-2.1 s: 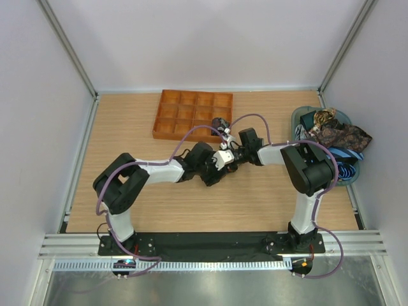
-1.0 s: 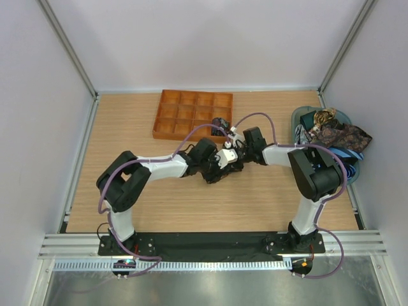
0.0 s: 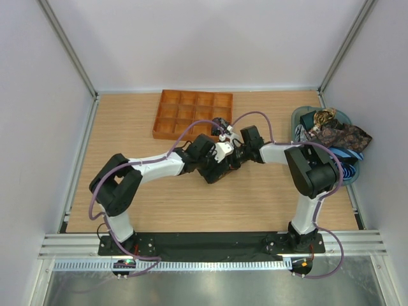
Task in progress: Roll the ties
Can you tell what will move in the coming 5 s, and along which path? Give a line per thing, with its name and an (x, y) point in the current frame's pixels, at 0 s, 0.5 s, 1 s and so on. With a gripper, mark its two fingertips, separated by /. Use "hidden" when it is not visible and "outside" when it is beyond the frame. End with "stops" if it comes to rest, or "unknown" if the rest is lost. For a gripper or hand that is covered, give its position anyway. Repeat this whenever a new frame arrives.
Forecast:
robot's left gripper: (208, 164)/(218, 178) (208, 169)/(216, 180) (210, 172)/(215, 177) (211, 172)/(215, 178) (212, 172)/(216, 177) (212, 171)/(217, 176) (212, 171)/(216, 176) (211, 172)/(216, 177) (210, 174)/(214, 179) (208, 177)/(212, 182) (208, 180)/(212, 185)
robot's right gripper: (213, 172)/(216, 172) (210, 172)/(213, 173) (210, 172)/(212, 173) (211, 168)/(218, 169) (225, 158)/(232, 162) (239, 161)/(245, 161) (216, 193)/(224, 186) (196, 196)/(201, 187) (197, 187)/(201, 175) (203, 184)/(205, 173) (207, 183)/(208, 173)

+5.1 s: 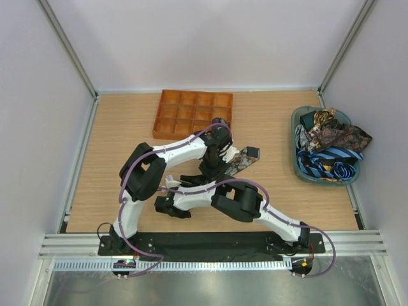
dark floral patterned tie: (233, 166) (235, 166) (236, 167) (242, 170) (235, 180) (234, 182) (233, 183) (231, 184) (228, 183) (225, 183) (222, 182)
robot's left gripper: (208, 180)/(213, 184) (207, 177)/(215, 186) (209, 152)/(221, 164) (182, 139)/(203, 149) (171, 144)/(193, 149) (197, 167)/(211, 183) (204, 178)/(214, 197) (206, 174)/(217, 192) (205, 175)/(218, 192) (204, 177)/(216, 195) (204, 170)/(217, 189)
robot's right gripper: (209, 181)/(210, 174) (211, 181)/(212, 175) (211, 184)/(213, 177) (214, 186)/(220, 180) (214, 181)/(222, 178) (215, 180)/(222, 180) (213, 181)/(219, 181) (213, 181)/(219, 181) (214, 182)/(220, 183) (208, 184)/(213, 186) (203, 186)/(207, 186)

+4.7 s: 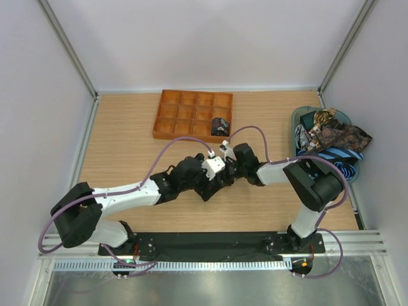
robot's left gripper: (205, 171)/(217, 190) (201, 172)/(213, 190) (196, 170)/(211, 186) (180, 159)/(202, 168) (189, 167)/(207, 179) (197, 172)/(214, 187) (203, 176)/(216, 189) (204, 180)/(215, 191) (206, 183)/(213, 189) (208, 181)/(214, 187) (210, 179)/(216, 185)
robot's right gripper: (204, 185)/(209, 186) (203, 186)/(207, 186) (204, 186)/(207, 186) (204, 186)/(207, 186) (204, 186)/(207, 186) (204, 186)/(207, 186) (204, 186)/(207, 186) (204, 186)/(207, 186) (205, 185)/(208, 186) (206, 182)/(210, 183) (210, 175)/(214, 178)

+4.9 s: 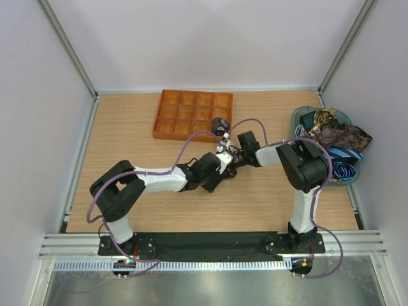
dark floral patterned tie: (222, 177) (222, 175) (222, 171) (216, 172) (215, 173) (215, 174) stops
robot's left gripper: (209, 179)/(216, 185) (209, 179)/(216, 185) (210, 177)/(217, 182) (210, 177)/(217, 182) (206, 181)/(214, 185) (205, 184)/(212, 188) (203, 187)/(211, 190) (202, 188)/(210, 191) (201, 189)/(209, 191) (193, 186)/(211, 193) (187, 155)/(209, 158)
robot's right gripper: (209, 177)/(213, 179) (220, 160)/(225, 163) (234, 177)/(240, 177) (219, 193)/(225, 188) (201, 208)/(205, 197) (199, 202)/(201, 187) (201, 193)/(201, 180) (203, 190)/(203, 179) (203, 188)/(203, 182) stops

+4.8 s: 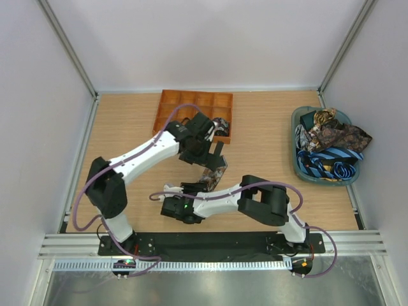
dark floral patterned tie: (213, 174) (210, 175) (208, 176) stops
robot's left gripper: (194, 164)/(215, 170) (163, 156)/(186, 155) (153, 169)/(175, 163) (169, 173)/(189, 174) (180, 167)/(198, 179) (192, 165)/(206, 179) (194, 172)/(206, 184) (198, 177)/(204, 183) (201, 176)/(207, 181) stops
robot's right gripper: (204, 189)/(205, 183) (201, 190)/(206, 183) (195, 186)/(199, 181) (196, 180)/(199, 179) (197, 179)/(200, 179) (197, 179)/(200, 179) (197, 179)/(200, 179) (197, 178)/(201, 179) (200, 176)/(205, 177) (207, 171)/(212, 174) (224, 164)/(231, 166)

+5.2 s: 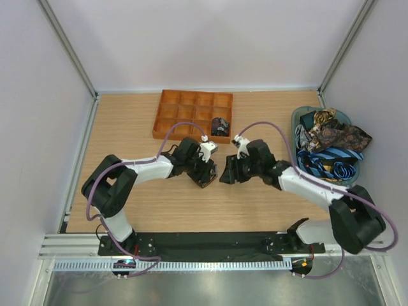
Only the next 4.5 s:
dark floral patterned tie: (207, 175) (207, 175) (206, 176) (204, 178) (203, 181) (202, 183) (202, 183) (203, 183) (204, 182) (210, 177)
robot's left gripper: (204, 175)/(209, 180) (204, 176)/(209, 180) (204, 176)/(209, 180) (201, 177)/(208, 180) (199, 180)/(206, 183) (197, 181)/(204, 184) (198, 182)/(205, 185) (198, 181)/(205, 184) (194, 180)/(206, 186) (190, 159)/(209, 168)
robot's right gripper: (220, 180)/(229, 177) (201, 210)/(208, 198) (190, 201)/(191, 189) (195, 190)/(195, 179) (197, 186)/(196, 175) (198, 184)/(198, 175) (199, 184)/(199, 176) (200, 182)/(200, 175) (201, 183)/(201, 175) (209, 180)/(209, 173)

